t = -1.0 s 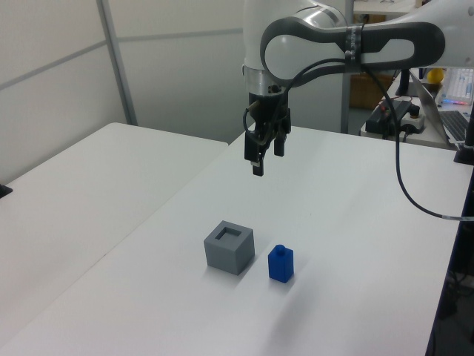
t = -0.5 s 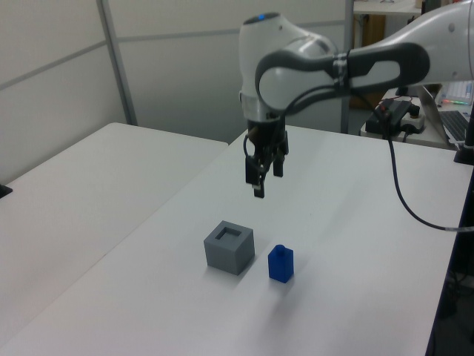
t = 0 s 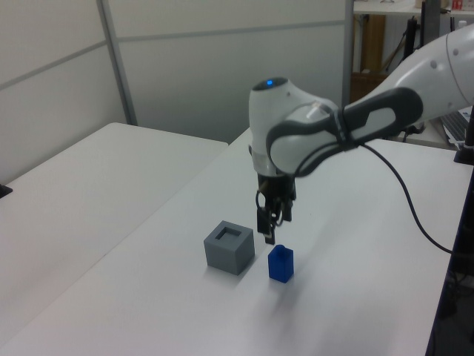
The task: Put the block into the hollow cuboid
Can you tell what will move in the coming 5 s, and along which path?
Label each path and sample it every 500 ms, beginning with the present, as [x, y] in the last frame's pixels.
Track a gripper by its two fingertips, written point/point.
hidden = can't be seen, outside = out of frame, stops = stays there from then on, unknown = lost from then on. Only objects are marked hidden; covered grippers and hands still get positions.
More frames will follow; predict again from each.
blue block: [281, 264] [281, 264] [281, 264] [280, 265] [280, 265] [277, 249] [261, 227] [233, 222] [228, 222] [227, 224] [226, 226]
gripper: [287, 221]/[271, 243] [295, 241]/[281, 264] [291, 256]/[280, 272] [290, 255]/[280, 271] [283, 250]/[275, 263] [281, 244]/[273, 256] [264, 199]/[254, 209] [239, 208]/[228, 218] [234, 208]/[223, 218] [232, 210]/[222, 220] [231, 211]/[221, 222]

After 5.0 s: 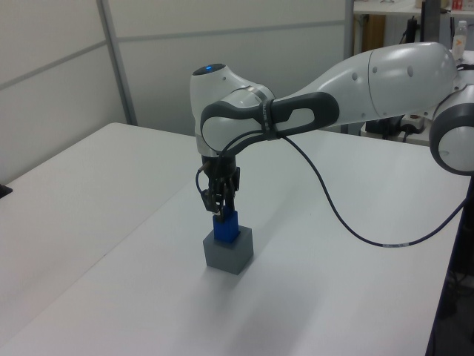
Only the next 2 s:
gripper: [231, 211]/[221, 222] [232, 202]/[215, 219] [260, 160]/[240, 179] [289, 146]/[271, 167] [290, 145]/[272, 166]

